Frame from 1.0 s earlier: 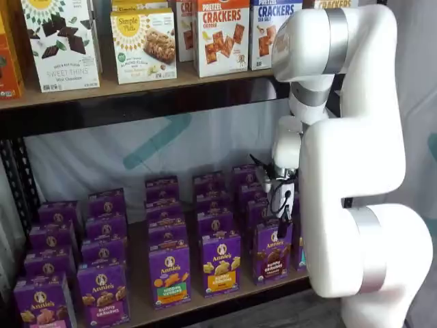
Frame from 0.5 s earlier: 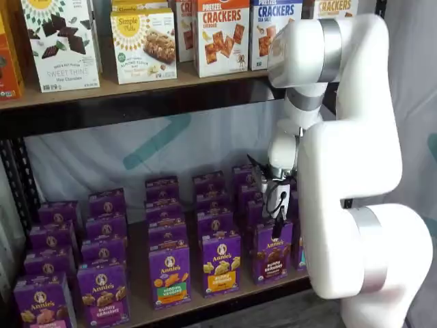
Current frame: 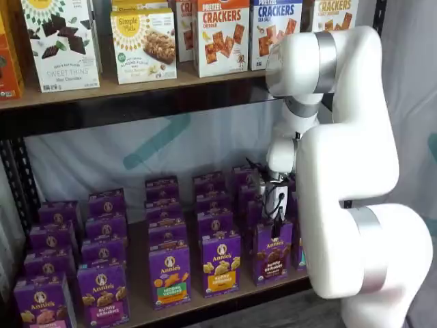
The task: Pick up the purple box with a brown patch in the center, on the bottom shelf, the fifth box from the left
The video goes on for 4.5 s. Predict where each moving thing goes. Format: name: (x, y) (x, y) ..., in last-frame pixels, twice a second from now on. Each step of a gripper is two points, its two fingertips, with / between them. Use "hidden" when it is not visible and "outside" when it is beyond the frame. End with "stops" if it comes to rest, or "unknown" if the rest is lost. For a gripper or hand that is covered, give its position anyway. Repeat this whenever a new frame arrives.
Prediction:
purple box with brown label: (272, 252) (272, 252) (272, 252) (272, 252) (272, 252) (272, 252) (272, 252) (272, 254) (274, 259) (276, 263)
robot gripper: (275, 237)/(272, 229) (277, 241)/(273, 232) (276, 245)/(272, 235) (276, 247)/(272, 238) (274, 247)/(272, 239) (274, 246)/(272, 241) (274, 246)/(272, 241) (272, 247)/(270, 241) (274, 250)/(272, 245) (276, 253)/(273, 248)

